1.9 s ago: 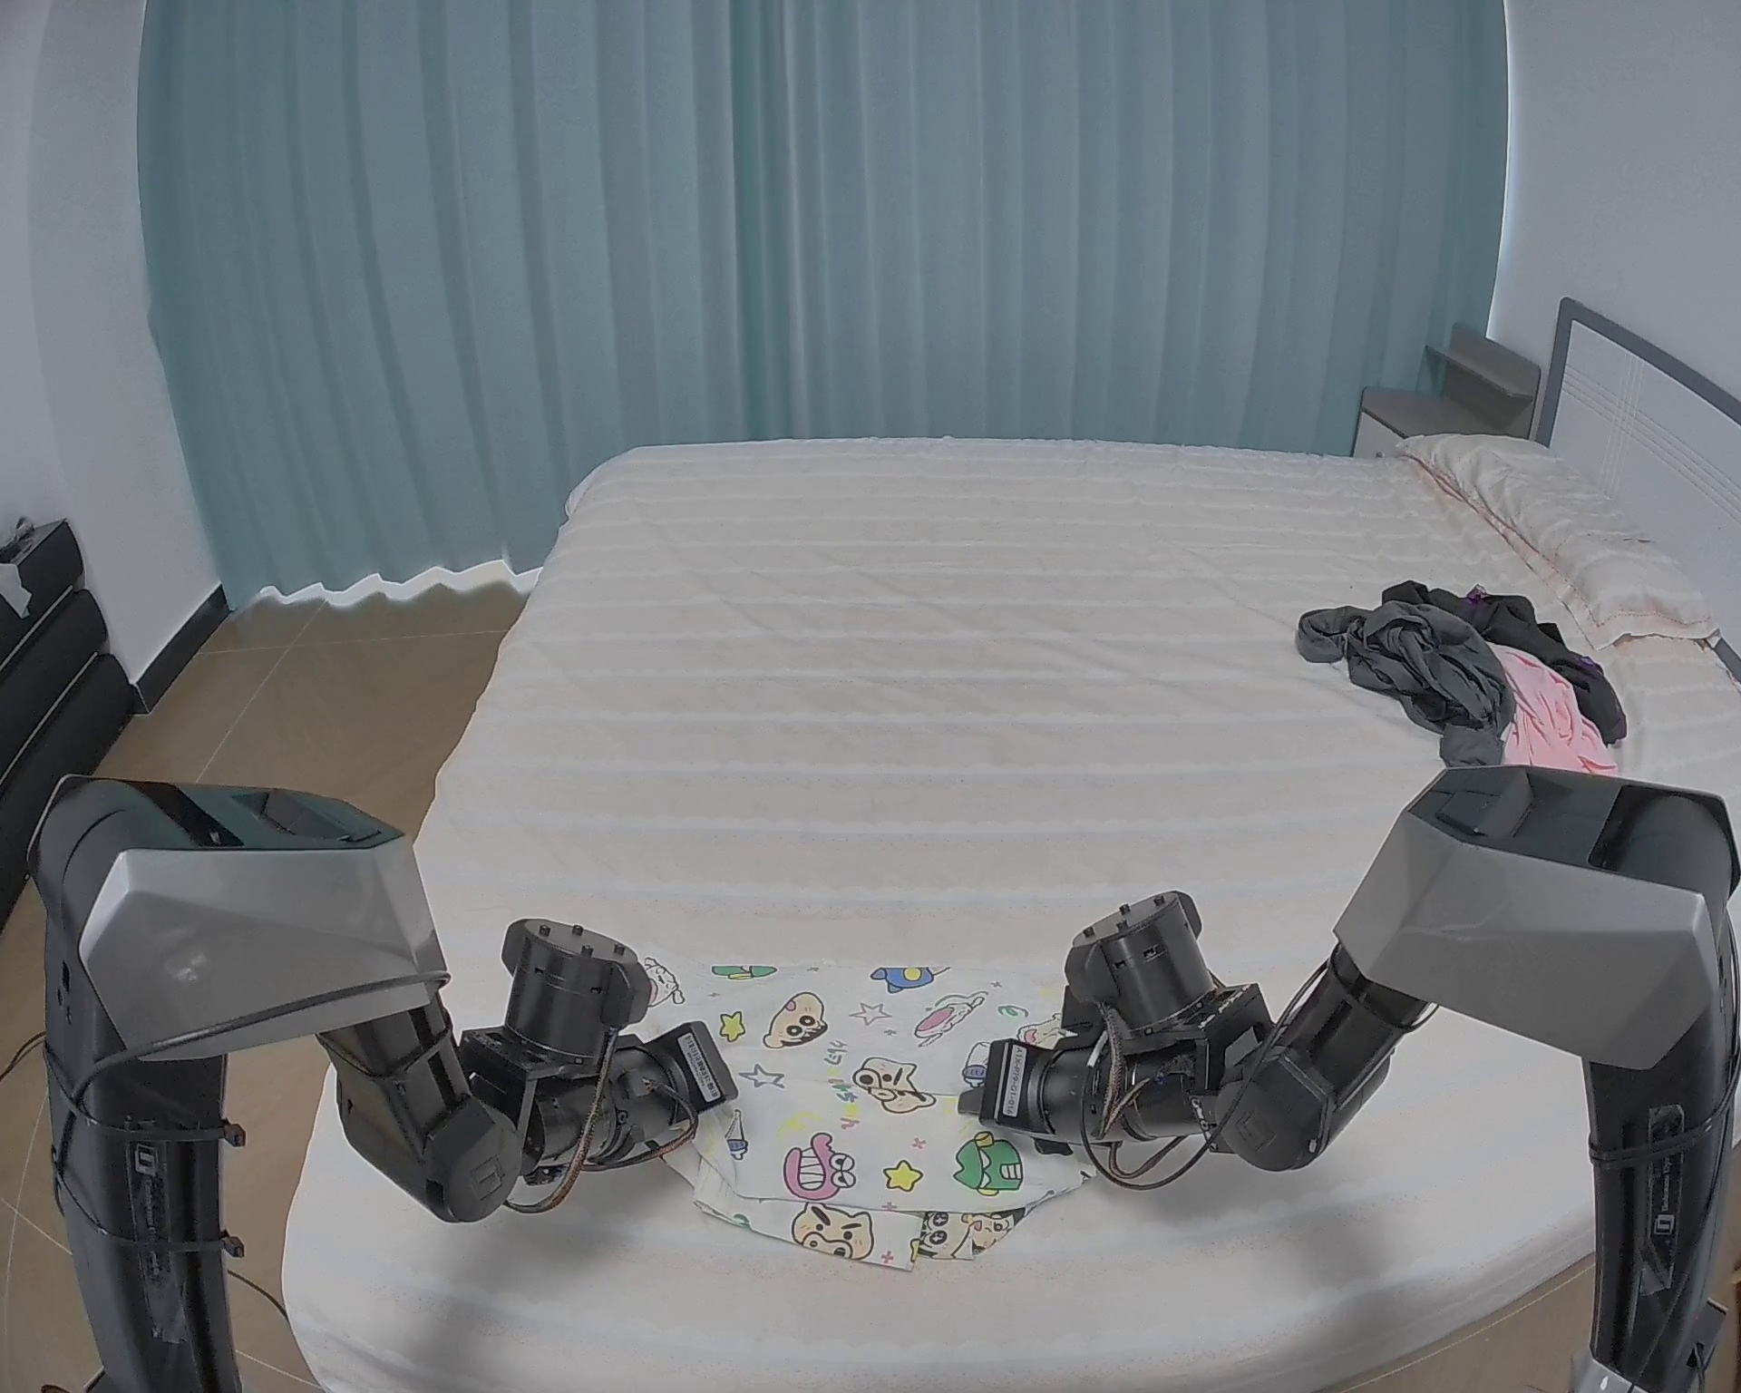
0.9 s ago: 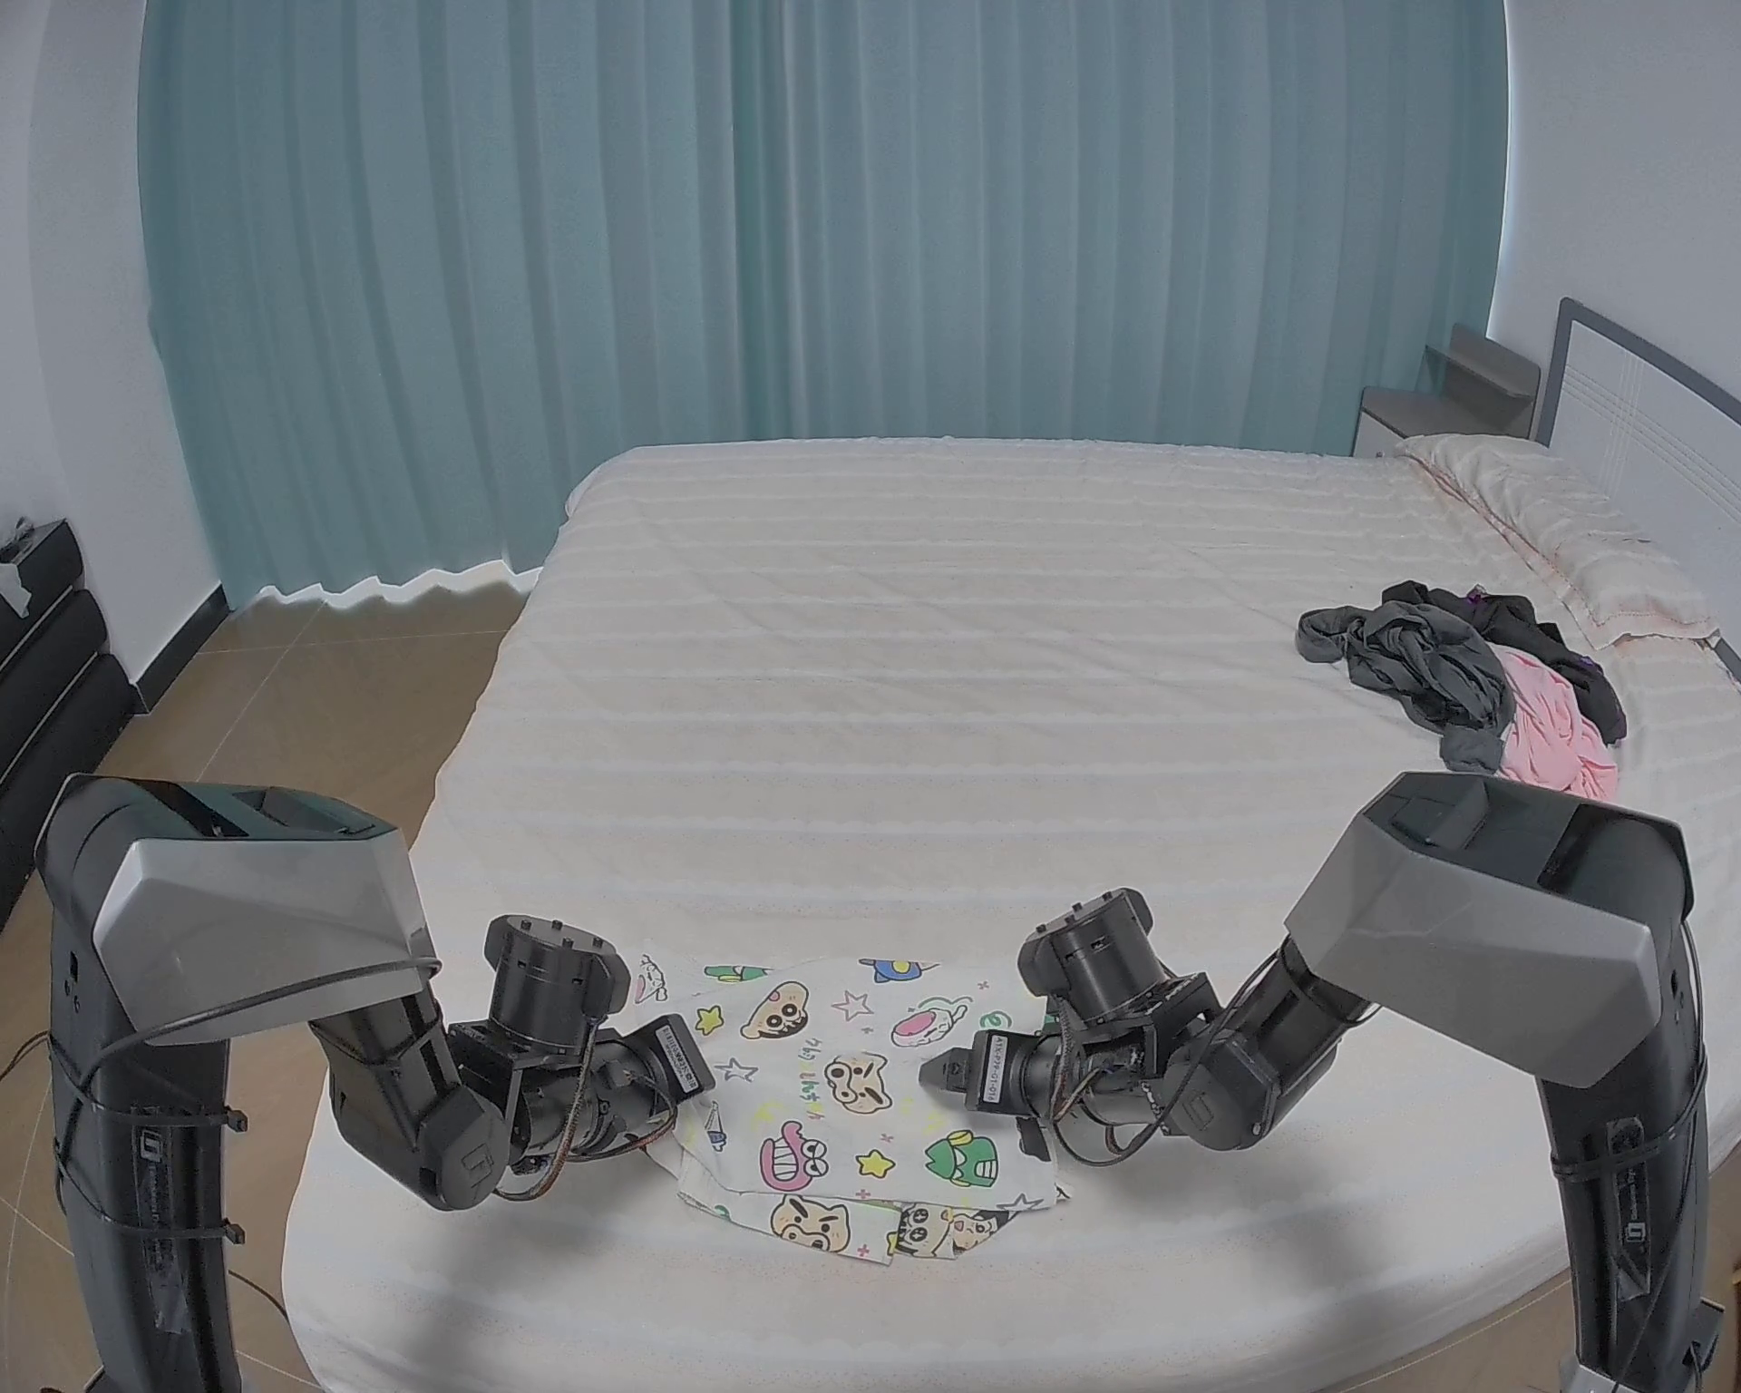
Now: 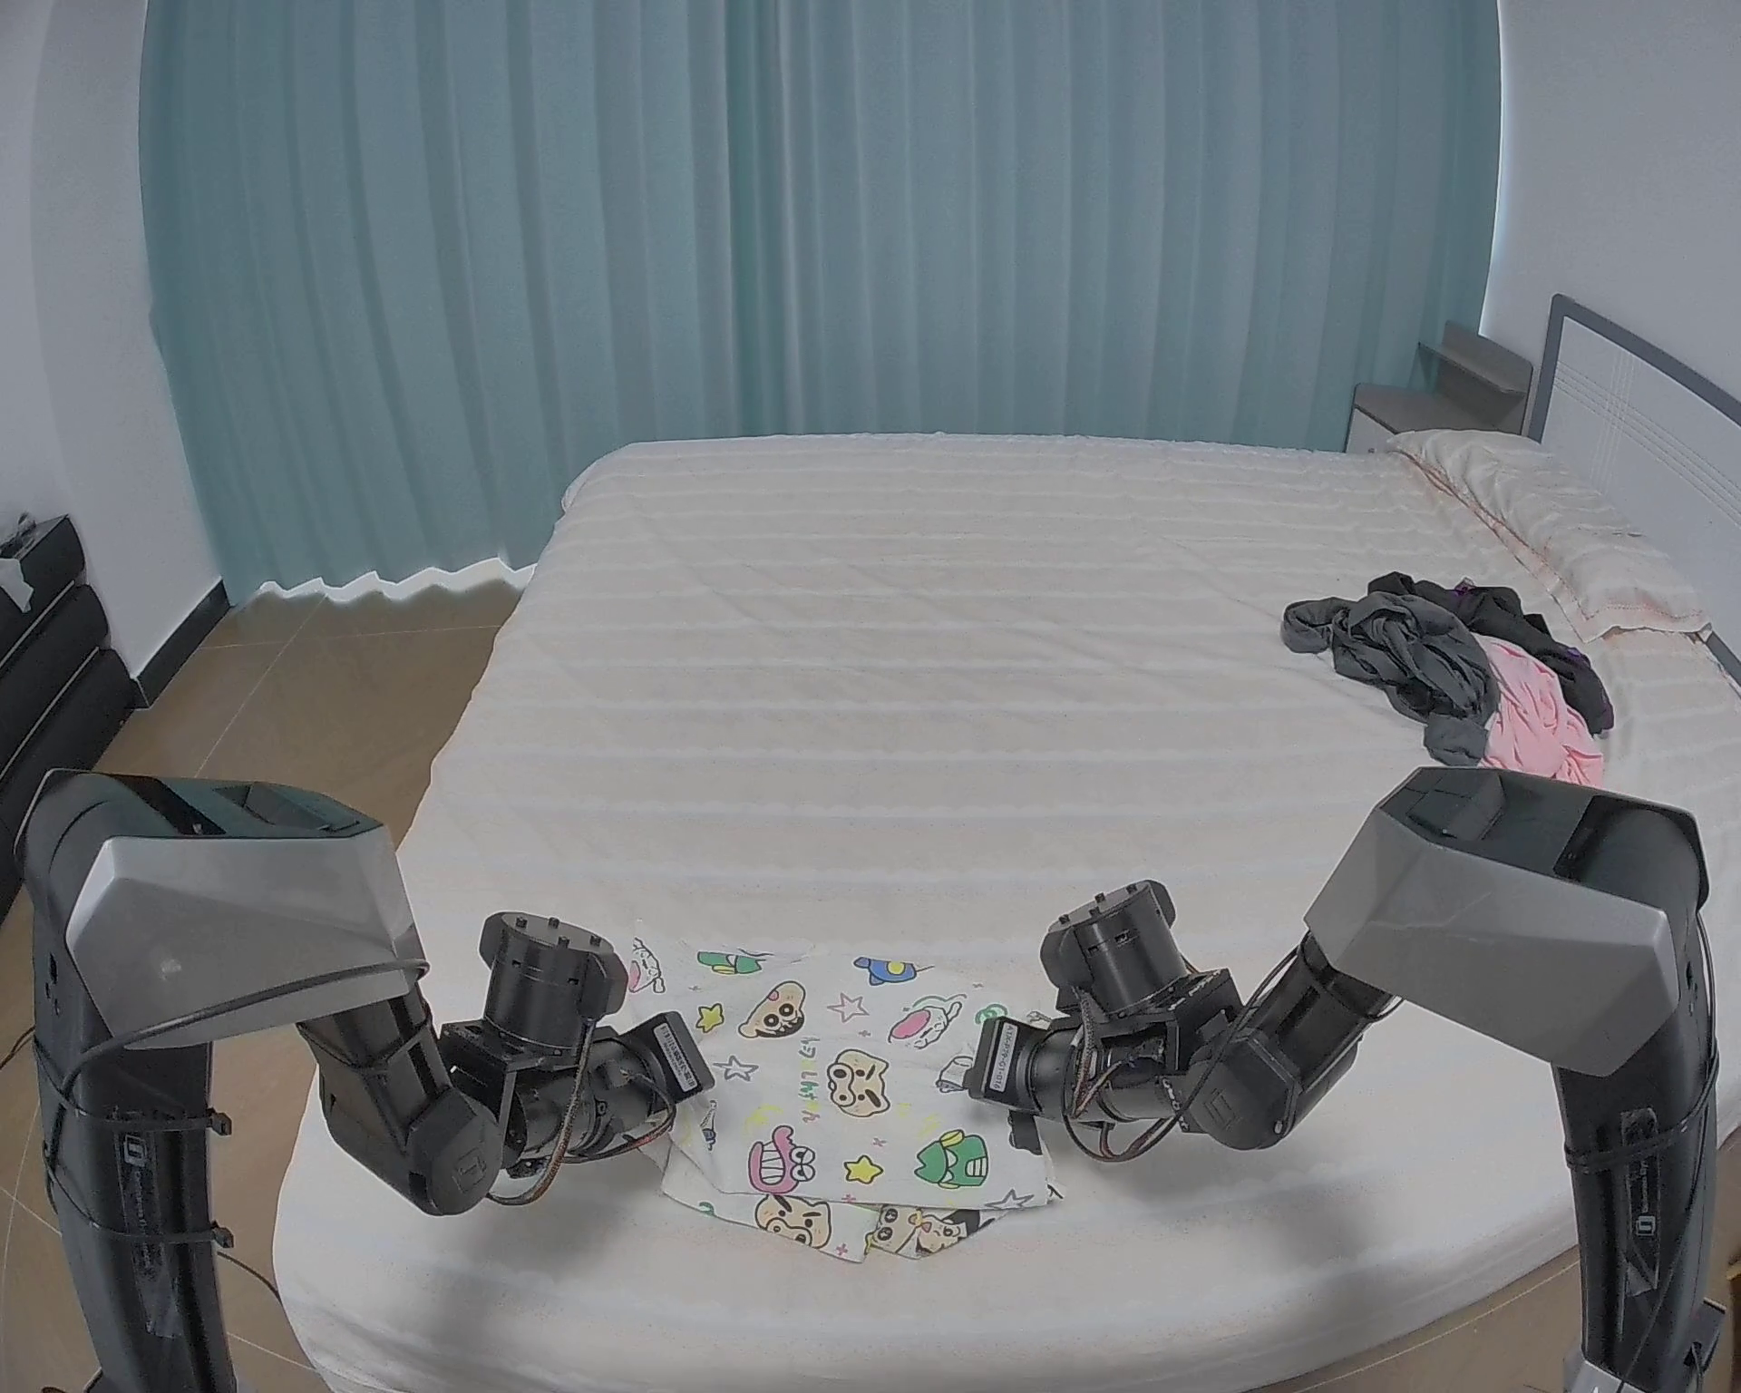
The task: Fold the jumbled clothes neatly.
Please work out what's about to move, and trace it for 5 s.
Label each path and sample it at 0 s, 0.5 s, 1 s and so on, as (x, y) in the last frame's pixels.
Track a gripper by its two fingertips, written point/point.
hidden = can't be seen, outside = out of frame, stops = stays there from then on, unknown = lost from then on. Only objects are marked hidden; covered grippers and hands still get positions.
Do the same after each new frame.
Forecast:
white cartoon-print garment: (841, 1088) (847, 1091) (868, 1091) (880, 1089) (872, 1094) (858, 1098) (840, 1091) stops
robot's left gripper: (688, 1067)/(694, 1064) (688, 1063)/(694, 1059) (704, 1062)/(711, 1058) (711, 1061)/(718, 1057) (712, 1064)/(718, 1061) (680, 1094)/(697, 1085) (611, 1098)/(699, 1036) (578, 1046)/(635, 961) stops
robot's right gripper: (975, 1073)/(981, 1075) (987, 1054)/(994, 1056) (1007, 1038)/(1014, 1041) (1023, 1029)/(1029, 1032) (1028, 1027)/(1035, 1030) (1015, 1040)/(1045, 1052) (1009, 1048)/(1114, 1082) (985, 1110)/(1086, 1122) (988, 1135)/(1064, 1139) (1053, 1163)/(1058, 1163) (1055, 1173)/(1078, 1172)

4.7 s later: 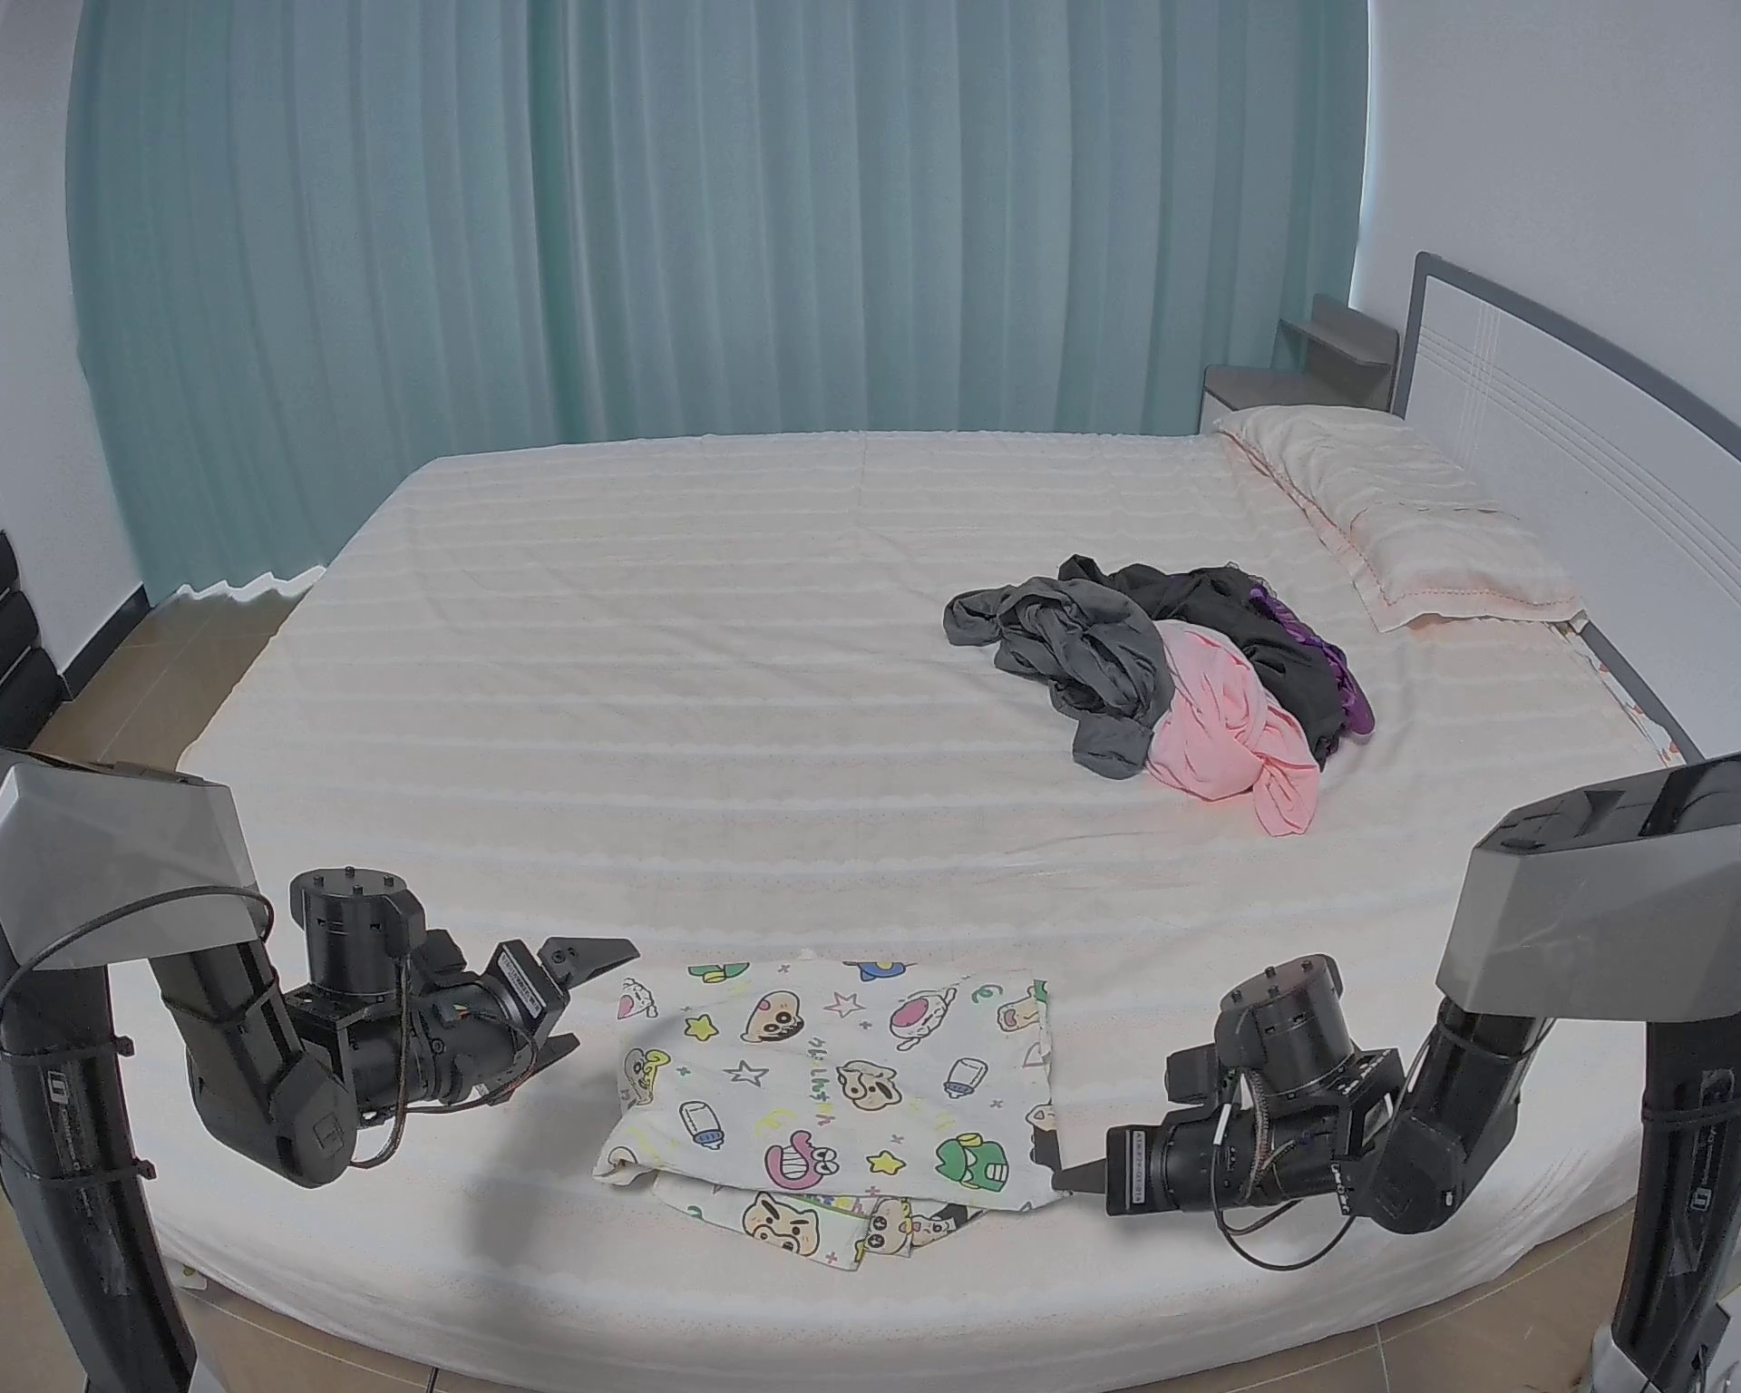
robot's right gripper: (1062, 1179)/(1066, 1179) (1011, 1169)/(1099, 1160) (1014, 1186)/(1051, 1176) (1058, 1187)/(1062, 1186) (1085, 1222)/(1092, 1221) (1014, 1075)/(1105, 1075) (989, 938)/(1070, 971) (965, 969)/(1048, 1000) (973, 966)/(1053, 997) (1034, 948)/(1037, 950) (1064, 930)/(1067, 932)

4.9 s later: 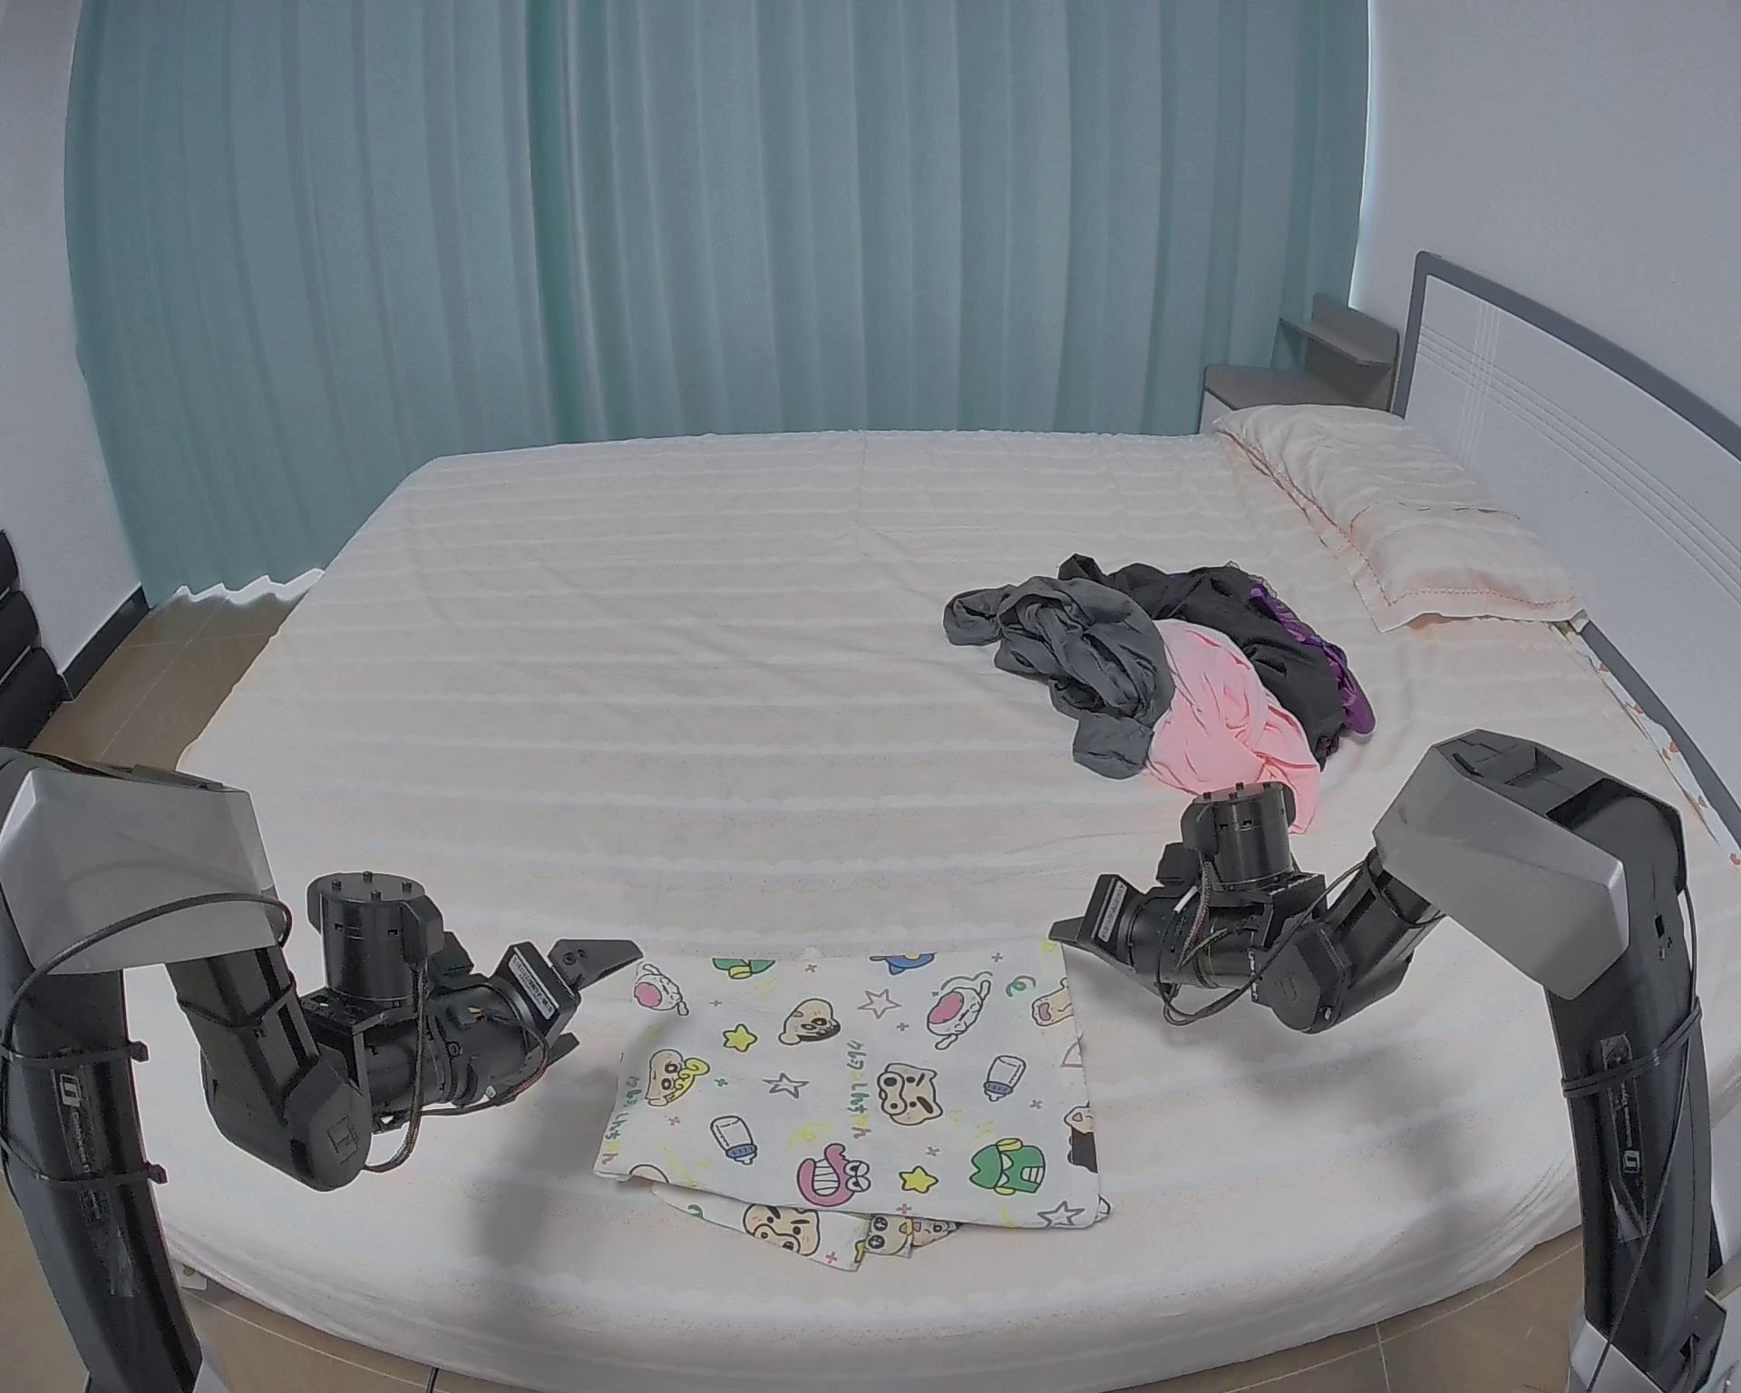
robot's left gripper: (575, 1040)/(635, 956) (575, 1040)/(635, 956) (611, 1052)/(681, 968) (682, 1047)/(759, 957) (677, 1108)/(779, 1043) (651, 1033)/(745, 953) (460, 854)/(548, 747) (173, 854)/(251, 736) outside/(75, 939) outside/(52, 1126) (28, 1131)/(152, 1183)
robot's right gripper: (1061, 928)/(1064, 930) (1071, 926)/(1075, 929) (1039, 899)/(1113, 953) (1039, 904)/(1113, 957) (1041, 903)/(1115, 958) (1065, 860)/(1141, 921) (1200, 726)/(1281, 802) (1437, 838)/(1509, 893) (1579, 1090)/(1649, 1077) (1614, 1191)/(1714, 1117) (1586, 1245)/(1687, 1128)

